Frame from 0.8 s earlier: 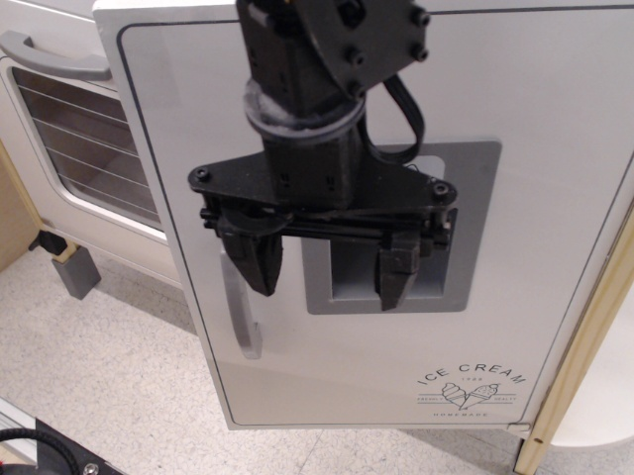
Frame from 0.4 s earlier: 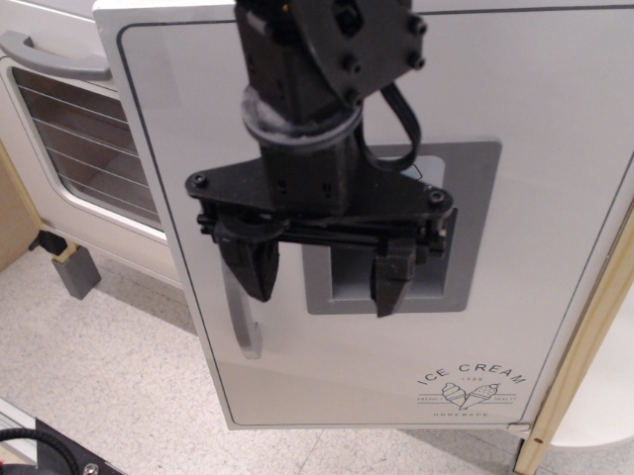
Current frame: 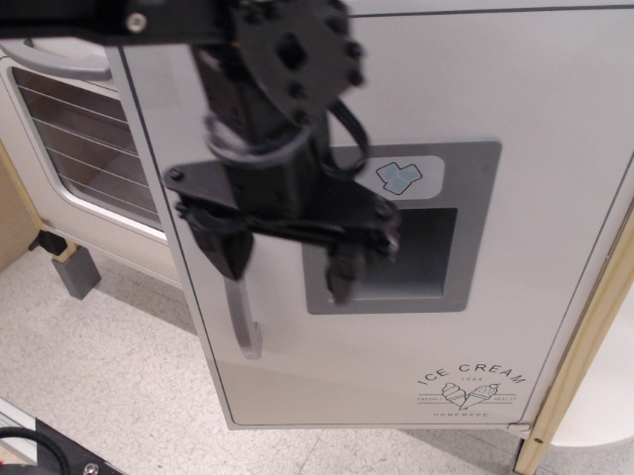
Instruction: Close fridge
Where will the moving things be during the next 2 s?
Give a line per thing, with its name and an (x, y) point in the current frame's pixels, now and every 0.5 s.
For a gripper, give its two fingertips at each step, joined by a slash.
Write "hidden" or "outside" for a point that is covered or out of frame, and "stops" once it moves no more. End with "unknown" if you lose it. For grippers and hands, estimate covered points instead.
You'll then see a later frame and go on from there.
white toy fridge door: (371, 203) (371, 202) (373, 197) (398, 178) (421, 163)
black robot gripper: (236, 279)/(339, 302) (241, 254)/(339, 267) (245, 229)/(339, 237) (254, 182)/(341, 185) (264, 145)/(348, 144)

